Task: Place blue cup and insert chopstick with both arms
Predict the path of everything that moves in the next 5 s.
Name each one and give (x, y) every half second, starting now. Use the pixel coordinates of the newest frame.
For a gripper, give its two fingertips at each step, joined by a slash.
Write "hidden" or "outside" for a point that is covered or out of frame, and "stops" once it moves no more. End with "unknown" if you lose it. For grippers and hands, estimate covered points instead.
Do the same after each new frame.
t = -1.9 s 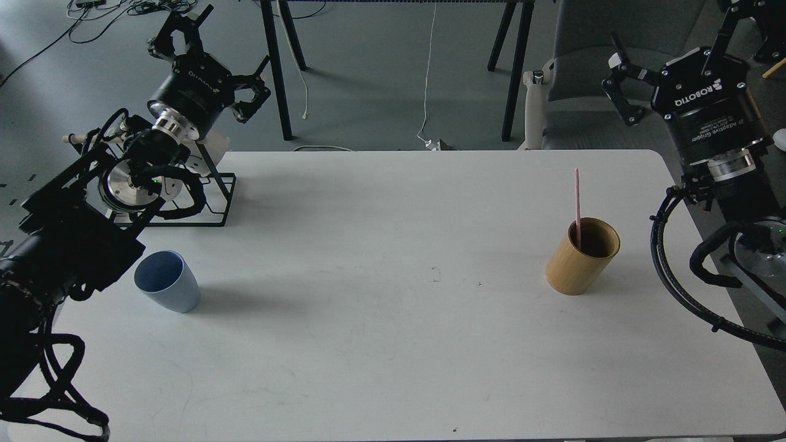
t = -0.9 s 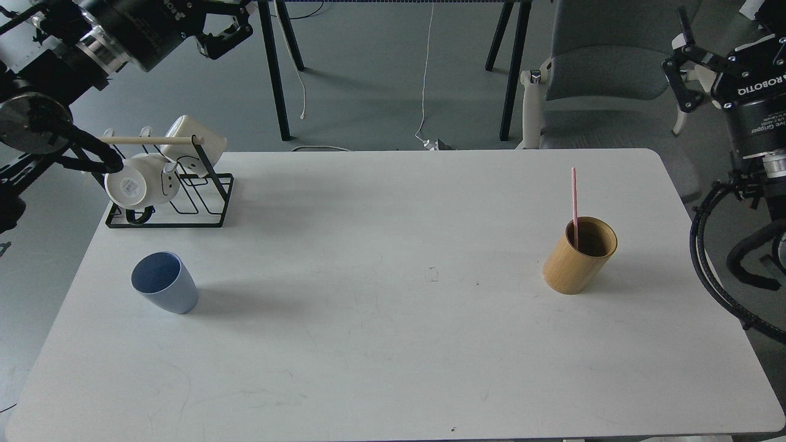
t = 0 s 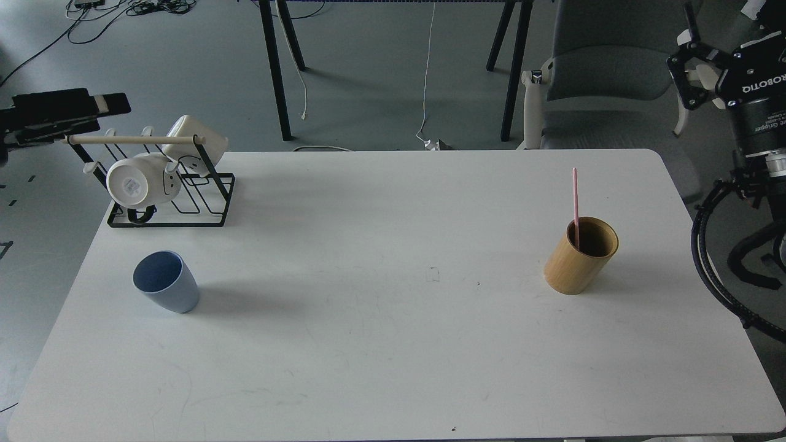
blue cup: (166, 282) (166, 282) (166, 282) (166, 282) (166, 282) (162, 281) (187, 261) (305, 234) (361, 240) (391, 256) (414, 268)
robot's left gripper: (121, 110)/(89, 127) (140, 215)/(97, 212) (148, 251)/(110, 245) (152, 268)/(116, 265) (147, 273)/(128, 272) (139, 269)/(136, 269) (161, 256)/(160, 256) (287, 196)/(286, 195) (393, 233)/(392, 232) (410, 240)/(408, 238) (404, 247)/(401, 243)
robot's right gripper: outside outside/(692, 6) outside/(685, 17) outside/(682, 28) outside/(679, 38) (780, 3)/(680, 45) (779, 9)/(680, 50) outside outside/(734, 2) outside outside/(741, 2)

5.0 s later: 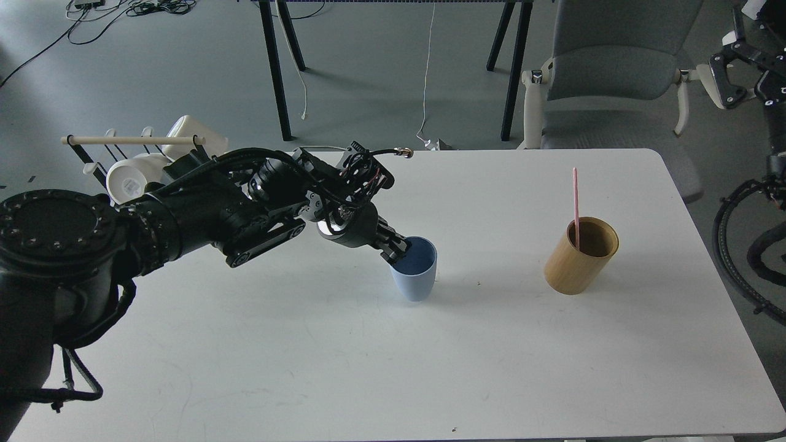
robot's left gripper: (404, 247)/(401, 243) (400, 251)/(389, 240) (396, 242)/(367, 224) (405, 201)/(372, 196) (361, 97)/(344, 123) (296, 51)/(306, 93) (246, 11)/(278, 62) (250, 19)/(281, 70) (253, 34)/(283, 83) stops
robot's right gripper: outside/(741, 3) outside/(739, 4) outside outside outside outside (687, 102)/(717, 104) (631, 165)/(661, 166) (571, 174)/(591, 174) (555, 184)/(575, 181) (555, 187)/(565, 185)

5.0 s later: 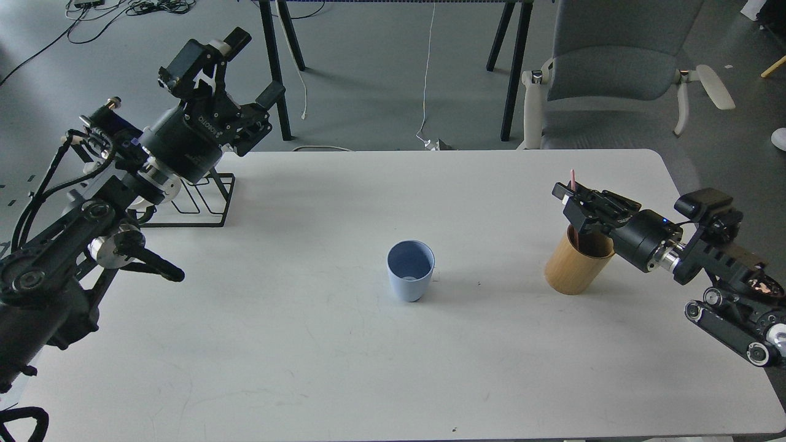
pink chopstick: (576, 226) (575, 227) (575, 225) (589, 212) (621, 192) (619, 139) (519, 160) (454, 185) (432, 195) (434, 212) (423, 233)
robot's left gripper: (252, 39)/(282, 88) (245, 39)/(277, 88) (247, 40)/(279, 89) (247, 42)/(278, 90) (251, 44)/(283, 92) (247, 65)/(277, 111) (249, 81)/(276, 126) (249, 83)/(275, 127) (249, 87)/(275, 131) stops
robot's right gripper: (555, 187)/(565, 185) (556, 186)/(563, 185) (561, 185)/(565, 184) (586, 165)/(589, 164) (626, 142)/(630, 141) (653, 71)/(655, 70) (511, 112)/(512, 112) (452, 137)/(452, 136) (431, 147)/(432, 147) (426, 169)/(427, 168) (407, 196)/(419, 185)

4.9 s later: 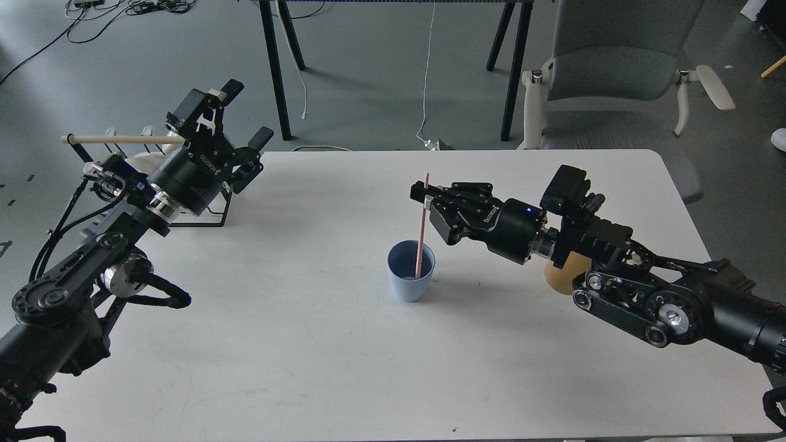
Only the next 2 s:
pink chopstick: (422, 230) (429, 253) (432, 268) stops
robot's left gripper: (244, 89)/(270, 132) (244, 89)/(270, 132) (230, 70)/(263, 115) (216, 39)/(258, 86) (215, 32)/(258, 80)
robot's right gripper: (408, 193)/(416, 185) (403, 199)/(429, 177) (482, 40)/(495, 63) outside/(588, 9) outside/(551, 41)

